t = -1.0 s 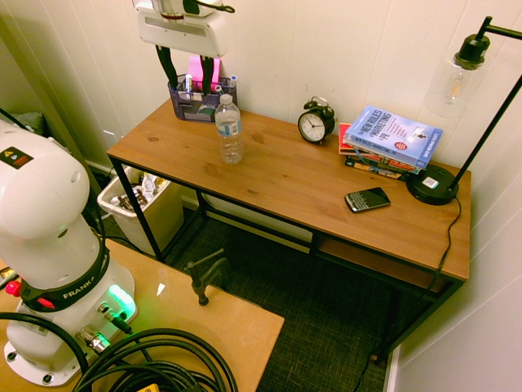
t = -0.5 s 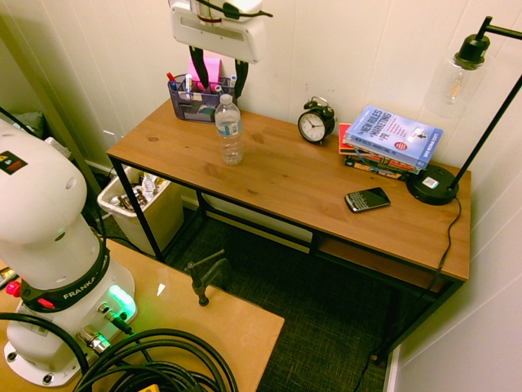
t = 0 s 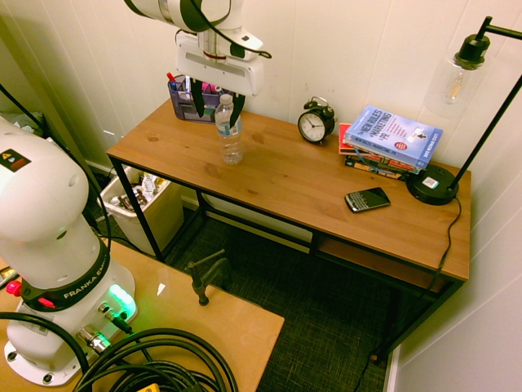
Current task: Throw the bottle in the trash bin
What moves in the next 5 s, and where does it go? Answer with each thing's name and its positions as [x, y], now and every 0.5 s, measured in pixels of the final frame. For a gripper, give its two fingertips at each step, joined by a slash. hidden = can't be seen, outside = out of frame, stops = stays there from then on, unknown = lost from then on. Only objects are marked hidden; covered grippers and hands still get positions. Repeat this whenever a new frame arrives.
clear plastic water bottle: [229, 131] [228, 129] [228, 129] [228, 124] [207, 94] [124, 69] [80, 81] [72, 96] [82, 104] [86, 104] [106, 135]
robot gripper: [201, 117]/[231, 128] [211, 119]/[238, 126] [214, 122]/[242, 127] [217, 116]/[236, 121] [197, 85]/[217, 91] [108, 60]/[135, 65] [63, 73]/[90, 77] [57, 88]/[81, 91] [69, 96]/[90, 100] [73, 94]/[95, 99] [76, 83]/[101, 89]

